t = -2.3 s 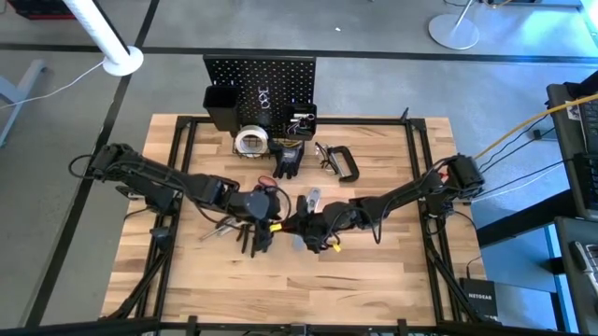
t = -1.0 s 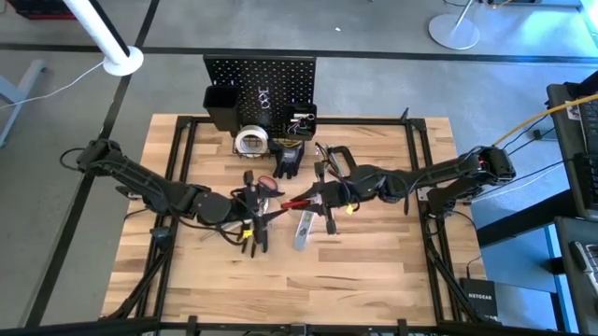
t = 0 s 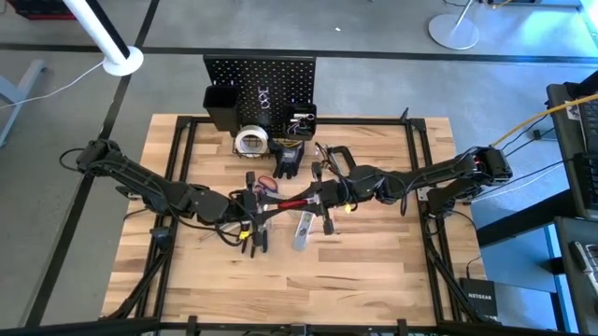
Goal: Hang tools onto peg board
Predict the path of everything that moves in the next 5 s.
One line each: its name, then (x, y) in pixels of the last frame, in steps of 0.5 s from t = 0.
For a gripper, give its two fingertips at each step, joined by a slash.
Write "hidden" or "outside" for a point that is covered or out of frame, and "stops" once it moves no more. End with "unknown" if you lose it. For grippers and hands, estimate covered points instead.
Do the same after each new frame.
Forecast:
red utility knife: (292, 203) (268, 182) (221, 126) (208, 88) (219, 91) (224, 98) stops
robot's left gripper: (288, 200)/(289, 204) (279, 191)/(280, 194) (217, 115)/(219, 118) (204, 86)/(207, 88) (210, 87)/(212, 89) (219, 97)/(222, 99) (211, 90)/(219, 95) (228, 116)/(234, 127) (249, 169)/(252, 180) (262, 198)/(266, 209) (275, 200)/(277, 211)
robot's right gripper: (289, 208)/(288, 203) (298, 208)/(296, 195) (320, 211)/(318, 199) (316, 214)/(314, 203) stops

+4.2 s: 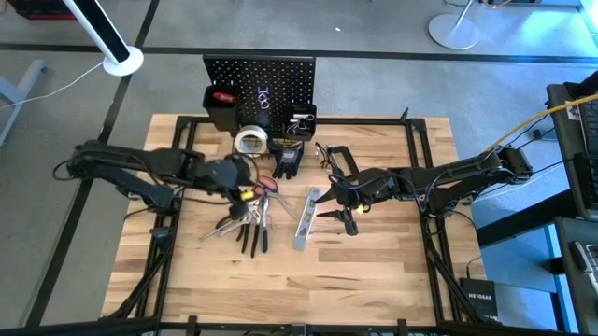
black needle-nose pliers: (232, 218) (232, 218) (232, 218) (232, 218) (232, 218) (232, 218) (232, 218) (232, 218) (230, 212) (238, 201) (254, 195)
robot's left gripper: (255, 185)/(258, 196) (267, 201)/(270, 212) (273, 199)/(276, 211) (247, 213)/(250, 224) (225, 210)/(229, 221) (224, 213)/(229, 222) (221, 213)/(225, 219) (225, 216)/(225, 217) (225, 208)/(226, 209) (232, 188)/(232, 190) (255, 187)/(256, 188)

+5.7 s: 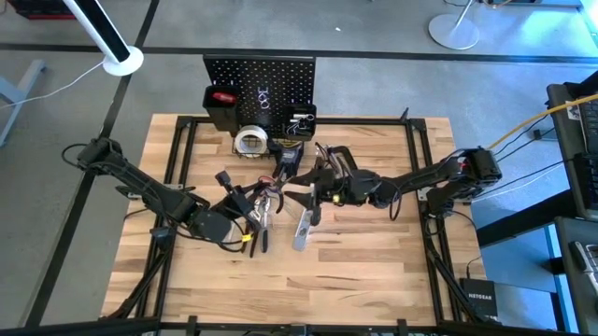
black needle-nose pliers: (269, 193) (271, 191) (273, 187) (277, 175) (278, 174) (280, 172) (280, 172) (279, 172) (266, 172) (245, 143) (223, 107)
robot's left gripper: (263, 183)/(264, 184) (263, 182)/(264, 184) (263, 183)/(265, 185) (256, 181)/(262, 191) (256, 187)/(262, 197) (282, 186)/(283, 200) (286, 179)/(287, 192) (286, 183)/(287, 185) (270, 172)/(271, 174) (233, 140)/(234, 142) (208, 124)/(209, 126)
robot's right gripper: (284, 191)/(285, 180) (280, 183)/(282, 172) (280, 176)/(281, 174) (286, 170)/(286, 167) (304, 161)/(304, 158) (311, 163)/(311, 160) (310, 165)/(310, 162) (309, 165)/(309, 162) (302, 166)/(302, 158) (302, 176)/(303, 165) (317, 188)/(317, 179)

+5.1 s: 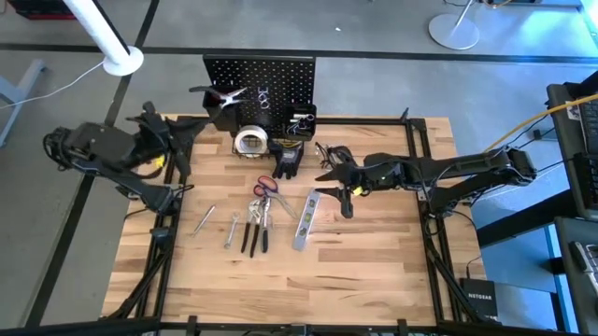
black needle-nose pliers: (219, 100) (220, 100) (231, 131) (255, 160) (281, 173) (285, 172) stops
robot's left gripper: (203, 122)/(204, 123) (200, 115)/(201, 117) (219, 146)/(219, 148) (250, 180)/(250, 182) (273, 191)/(273, 193) (279, 186)/(279, 188) (292, 180)/(292, 182) stops
robot's right gripper: (315, 189)/(316, 180) (316, 193)/(317, 184) (316, 195)/(317, 186) (309, 177)/(309, 168) (294, 167)/(294, 166) (292, 167)/(292, 166) (292, 163)/(292, 163) (291, 163)/(291, 162) (306, 164)/(308, 159) (305, 179)/(309, 166) (295, 174)/(300, 161)

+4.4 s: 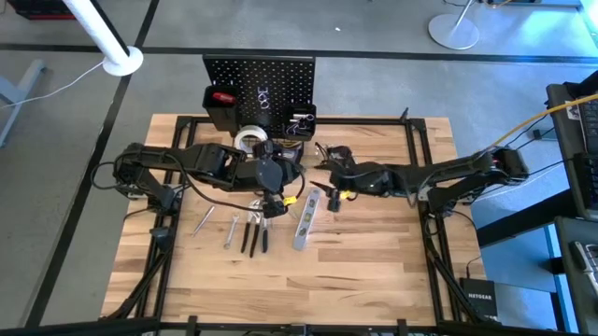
black needle-nose pliers: (290, 170) (290, 170) (290, 170) (289, 171) (287, 177) (284, 183) (284, 185) (283, 187) (249, 152) (219, 99) (218, 84)
robot's left gripper: (289, 176)/(290, 178) (291, 175)/(291, 177) (291, 175)/(292, 177) (273, 165)/(275, 176) (278, 187)/(280, 199) (287, 180)/(288, 199) (295, 182)/(296, 202) (295, 186)/(295, 202) (270, 152)/(275, 167) (219, 87)/(233, 94) (218, 75)/(231, 80)
robot's right gripper: (310, 181)/(314, 168) (296, 176)/(300, 162) (296, 171)/(298, 166) (300, 171)/(301, 166) (299, 180)/(299, 174) (295, 189)/(294, 183) (281, 199)/(280, 194) (281, 202)/(280, 192) (297, 189)/(297, 175) (307, 196)/(307, 182) (309, 208)/(308, 194)

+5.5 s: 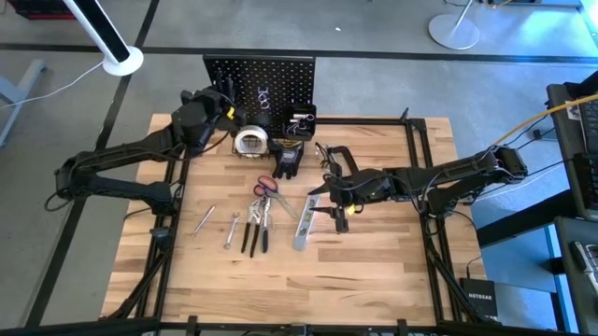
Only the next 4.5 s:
black needle-nose pliers: (225, 91) (223, 96) (221, 101) stops
robot's left gripper: (220, 85)/(233, 90) (210, 81)/(228, 88) (243, 125)/(252, 141) (255, 196)/(258, 212) (262, 203)/(267, 218) (251, 204)/(258, 216) stops
robot's right gripper: (309, 209)/(308, 195) (309, 209)/(308, 195) (309, 210)/(308, 196) (308, 212)/(307, 198) (303, 216)/(303, 203) (295, 216)/(296, 204) (279, 202)/(282, 191) (279, 203)/(284, 193) stops

